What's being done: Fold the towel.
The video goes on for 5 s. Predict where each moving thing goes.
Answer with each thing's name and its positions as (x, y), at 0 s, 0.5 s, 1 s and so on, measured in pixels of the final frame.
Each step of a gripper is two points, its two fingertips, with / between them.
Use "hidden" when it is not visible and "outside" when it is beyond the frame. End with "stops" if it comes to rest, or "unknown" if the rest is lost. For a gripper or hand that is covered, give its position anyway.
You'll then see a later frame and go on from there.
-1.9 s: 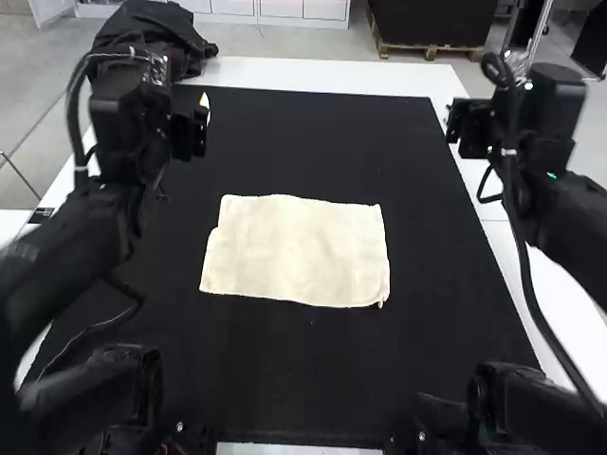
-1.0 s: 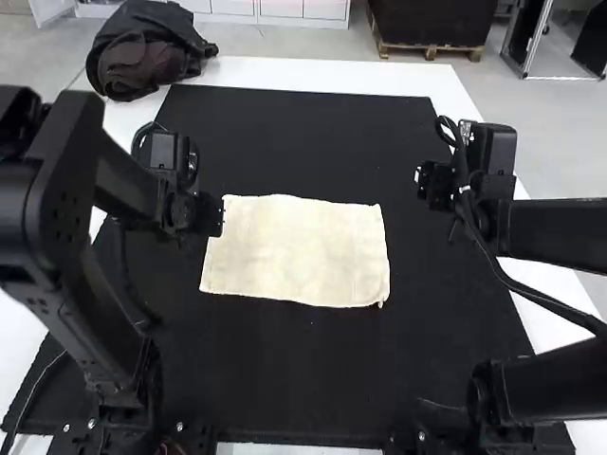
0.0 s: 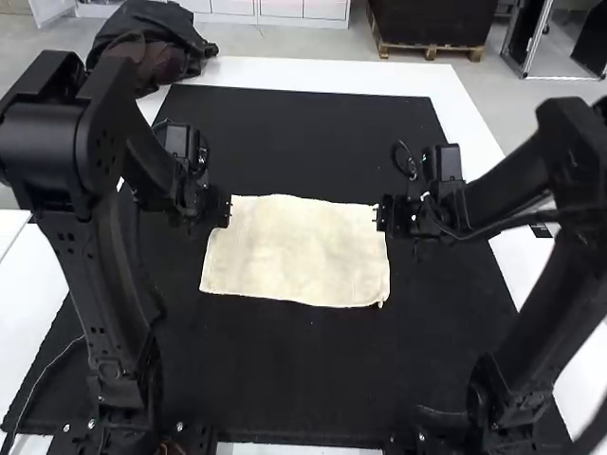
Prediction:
robot's left gripper: (193, 205)/(228, 206) (196, 206)/(231, 210) (205, 211)/(239, 215) (207, 218)/(240, 222) (208, 217)/(239, 221) (208, 212)/(240, 216) (225, 212)/(225, 212) (223, 204)/(223, 204) (215, 191)/(230, 192) (208, 201)/(240, 203) (227, 212)/(234, 213)
robot's right gripper: (375, 211)/(406, 209) (368, 216)/(398, 215) (364, 222)/(393, 221) (363, 221)/(392, 220) (361, 221)/(389, 215) (359, 222)/(388, 214) (374, 215)/(374, 215) (375, 216)/(375, 216) (375, 204)/(375, 204) (375, 211)/(375, 211) (375, 211)/(375, 211)

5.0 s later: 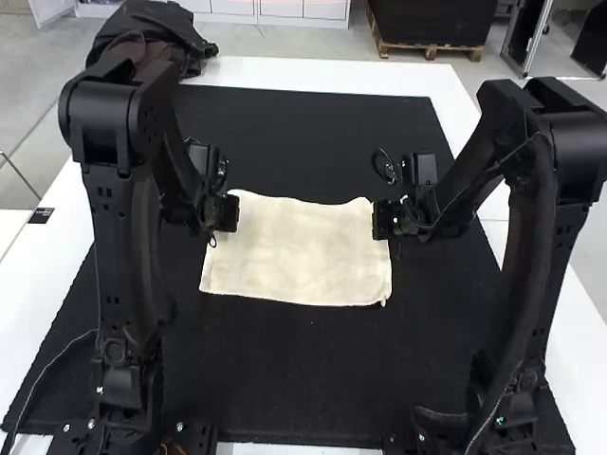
cream towel: (298, 249) (297, 247) (298, 246) (298, 246) (298, 247) (297, 249) (296, 259) (294, 268) (294, 274) stops
robot's left gripper: (227, 212)/(234, 213) (228, 203)/(228, 203) (228, 201)/(228, 201) (226, 205)/(226, 205) (225, 203)/(225, 203) (223, 202)/(223, 202) (218, 216)/(218, 216) (215, 232)/(215, 232) (215, 241)/(215, 241) (215, 254)/(216, 254) (183, 243)/(219, 255)
robot's right gripper: (375, 211)/(375, 211) (374, 211)/(374, 211) (382, 202)/(382, 202) (384, 205)/(384, 205) (390, 206)/(390, 206) (394, 214)/(394, 214) (393, 226)/(393, 226) (392, 249)/(392, 249) (392, 261)/(392, 261) (390, 271)/(390, 271) (386, 271)/(411, 268)

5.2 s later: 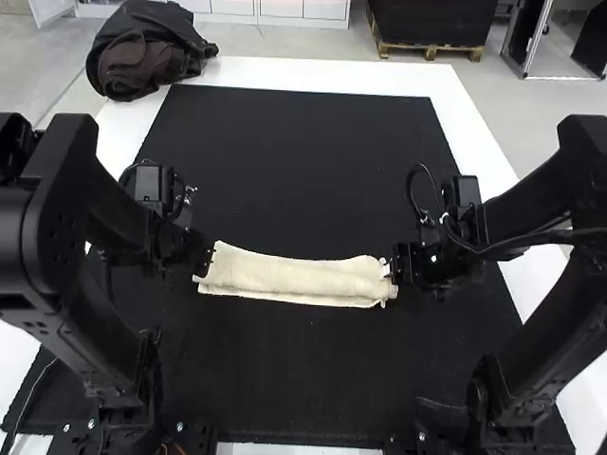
cream towel: (295, 278) (295, 278) (295, 278) (296, 278) (298, 278) (298, 277) (296, 270) (284, 270) (270, 271) (258, 269) (251, 267)
robot's left gripper: (174, 237)/(211, 248) (170, 231)/(208, 242) (152, 217)/(192, 223) (151, 213)/(191, 219) (133, 199)/(175, 200) (129, 201)/(171, 201) (129, 202)/(171, 202) (129, 202)/(171, 202) (129, 200)/(170, 200) stops
robot's right gripper: (384, 271)/(413, 268) (376, 264)/(405, 261) (367, 269)/(395, 267) (366, 268)/(394, 266) (383, 265)/(383, 265) (380, 254)/(380, 254) (368, 231)/(368, 231) (319, 229)/(319, 229) (283, 230)/(283, 230) (254, 233)/(254, 233) (235, 229)/(235, 229)

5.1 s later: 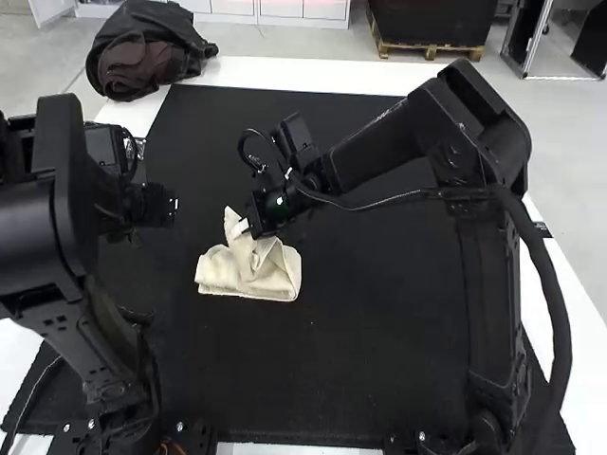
cream towel: (250, 266) (244, 265) (239, 271) stops
robot's right gripper: (233, 228)/(233, 228) (216, 225)/(216, 225) (197, 219)/(221, 210) (225, 187)/(249, 180) (242, 229)/(261, 205) (241, 251)/(256, 214) (243, 258)/(258, 220) (247, 266)/(260, 227) (241, 267)/(255, 228) (239, 269)/(252, 230) (241, 245)/(243, 240)

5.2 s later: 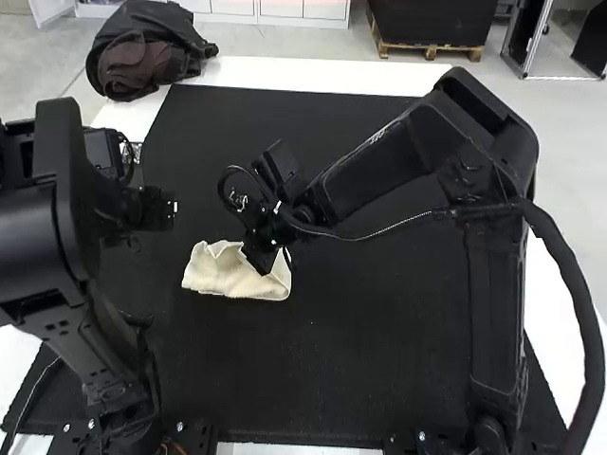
robot's left gripper: (132, 204)/(173, 201) (128, 206)/(169, 202) (128, 207)/(170, 203) (127, 202)/(169, 198) (129, 212)/(170, 207) (129, 209)/(170, 204) (128, 207)/(170, 202) (130, 205)/(171, 201) (132, 204)/(173, 199) (137, 168)/(179, 165) (158, 129)/(199, 128)
robot's right gripper: (239, 242)/(239, 242) (225, 258)/(225, 258) (216, 279)/(227, 249) (218, 255)/(231, 224) (219, 226)/(219, 226) (215, 251)/(215, 251) (212, 261)/(212, 261) (217, 272)/(217, 272) (226, 272)/(226, 272) (226, 263)/(226, 263) (234, 149)/(234, 149)

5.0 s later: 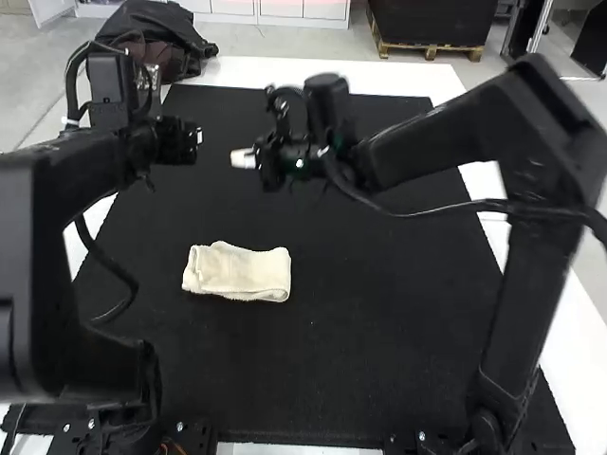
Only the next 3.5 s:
robot's left gripper: (158, 129)/(199, 128) (172, 85)/(217, 88) (160, 67)/(209, 69) (152, 42)/(205, 45) (116, 20)/(177, 26) (81, 19)/(154, 30) (119, 118)/(177, 123) (142, 186)/(192, 190)
robot's right gripper: (234, 149)/(234, 149) (319, 44)/(319, 44) (415, 3)/(415, 3) outside (555, 9)/(555, 9) (520, 43)/(591, 32) (481, 132)/(537, 139) (456, 207)/(505, 214)

